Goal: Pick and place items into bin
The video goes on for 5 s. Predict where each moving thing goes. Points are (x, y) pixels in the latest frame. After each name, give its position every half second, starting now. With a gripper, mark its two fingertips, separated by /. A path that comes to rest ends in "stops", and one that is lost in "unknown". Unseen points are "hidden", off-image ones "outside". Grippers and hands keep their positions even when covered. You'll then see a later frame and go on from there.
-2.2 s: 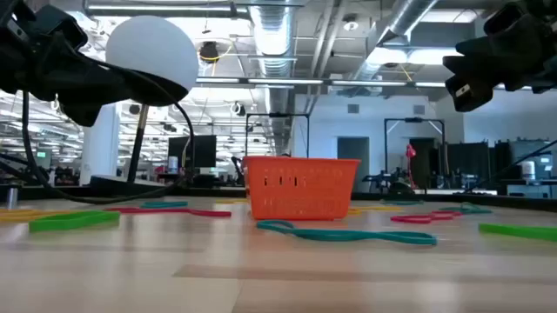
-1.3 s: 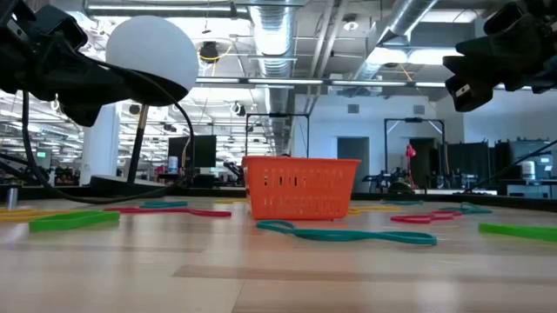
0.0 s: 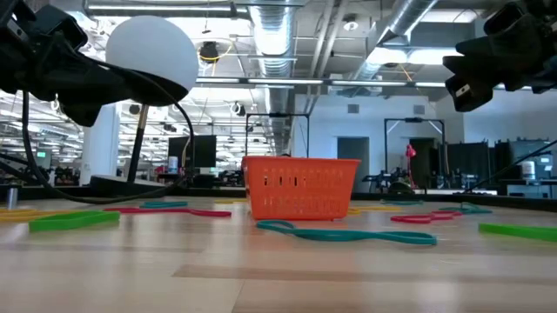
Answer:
robot's left gripper: (128, 94)/(121, 84) (128, 94)/(121, 84) (128, 94)/(121, 84) (128, 94)/(121, 84) (128, 94)/(121, 84) (128, 94)/(121, 84) (131, 90)/(124, 82) (132, 90)/(125, 83) (137, 96)/(135, 88) (137, 102)/(136, 94) (137, 103)/(138, 95)

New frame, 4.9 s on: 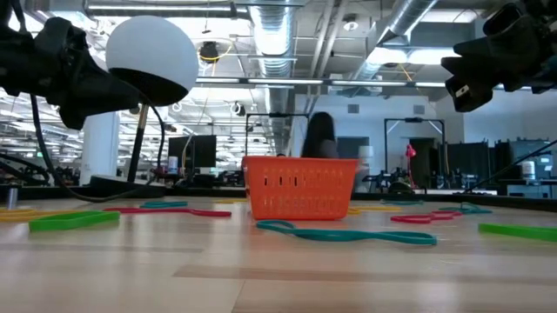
robot's left gripper: (137, 103)/(137, 95) (137, 104)/(138, 96) (145, 42)/(145, 32) (142, 38)/(143, 30) (141, 19)/(141, 8) (155, 4)/outside (160, 26)/(164, 21) (161, 28)/(164, 23) (161, 28)/(164, 23) (165, 34)/(169, 30) (171, 45)/(175, 42)
robot's right gripper: (454, 50)/(442, 61) (454, 50)/(442, 60) (454, 50)/(442, 60) (454, 50)/(442, 60) (454, 50)/(442, 60) (446, 18)/(436, 30) outside (427, 33)/(426, 43) (426, 2)/(423, 13) (457, 126)/(459, 129) (470, 192)/(473, 191)

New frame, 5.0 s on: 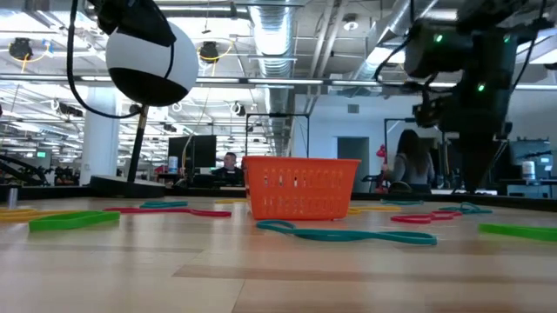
teal rubber band: (466, 209) (469, 209) (471, 209) (474, 210) (474, 210) (430, 165) (355, 91) (303, 127) (289, 154) (292, 192) (294, 209)
robot's left gripper: (171, 45)/(175, 42) (171, 45)/(175, 42) (171, 45)/(175, 42) (171, 45)/(174, 43) (171, 45)/(174, 43) (171, 45)/(174, 43) (171, 45)/(174, 43) (170, 50)/(173, 46) (168, 79)/(170, 77) (171, 120)/(175, 120) (180, 176)/(184, 178)
robot's right gripper: (470, 192)/(473, 191) (465, 206)/(469, 204) (455, 216)/(459, 214) (448, 197)/(453, 196) (465, 207)/(471, 204) (466, 211)/(467, 210) (335, 79)/(335, 79) (284, 114)/(284, 114) (274, 138)/(275, 138) (283, 128)/(283, 128) (283, 112)/(285, 113)

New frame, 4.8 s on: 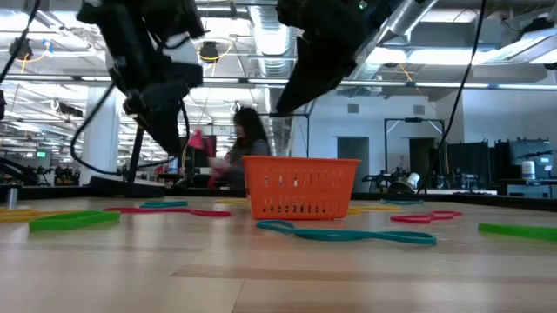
teal rubber band: (164, 204) (166, 203) (177, 196) (233, 121) (274, 125) (281, 171) (284, 188) (287, 206) stops
robot's left gripper: (173, 154)/(177, 155) (172, 204)/(175, 209) (183, 206)/(183, 206) (249, 91)/(249, 91) (279, 97)/(279, 97) (281, 162)/(281, 162) (279, 163)/(281, 162) (283, 112)/(284, 110) (225, 41)/(226, 38) (180, 62)/(182, 59) (172, 70)/(174, 67)
robot's right gripper: (281, 110)/(282, 111) (285, 112)/(286, 115) (298, 120)/(300, 123) (375, 56)/(373, 63) (393, 41)/(393, 45) (388, 53)/(388, 57) (388, 54)/(388, 58) (400, 68)/(401, 69) (411, 47)/(413, 48) (400, 166)/(404, 167) (390, 201)/(392, 201)

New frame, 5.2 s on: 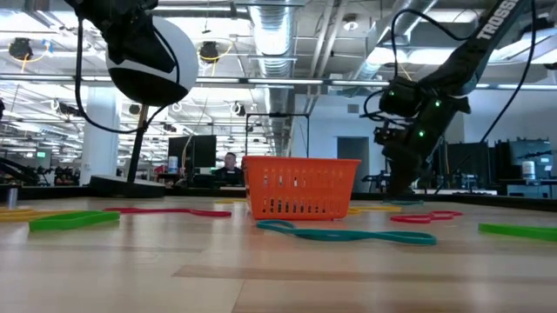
teal rubber band: (402, 203) (402, 203) (402, 203) (402, 203) (402, 203) (400, 202) (398, 202) (395, 202) (357, 172) (319, 142) (296, 137)
robot's right gripper: (386, 196)/(388, 196) (383, 191)/(385, 190) (389, 197)/(391, 197) (390, 197)/(392, 196) (390, 197)/(393, 197) (389, 197)/(393, 196) (386, 210)/(390, 209) (380, 203)/(381, 203) (328, 89)/(328, 89) (295, 77)/(295, 77) (281, 106)/(281, 107)

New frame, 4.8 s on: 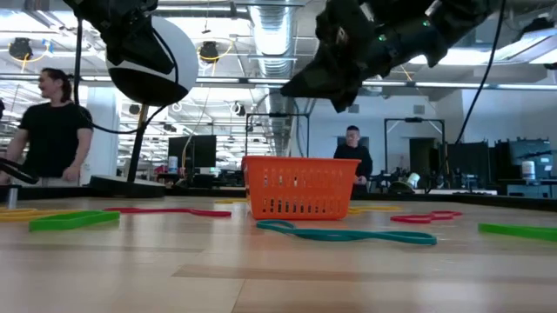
teal rubber band: (296, 123) (297, 157) (297, 191) (298, 204) stops
robot's left gripper: (170, 71)/(172, 68) (170, 72)/(172, 68) (187, 87)/(188, 83) (224, 130)/(228, 129) (238, 180)/(242, 180) (235, 186)/(245, 189) (260, 182)/(270, 182) stops
robot's right gripper: (281, 93)/(281, 93) (291, 123)/(292, 126) (293, 89)/(293, 95) (300, 84)/(300, 90) (301, 85)/(301, 91) (307, 94)/(306, 100) (318, 127)/(320, 129) (317, 188)/(320, 188) (306, 203)/(309, 202) (311, 203)/(311, 203) (314, 94)/(314, 94)

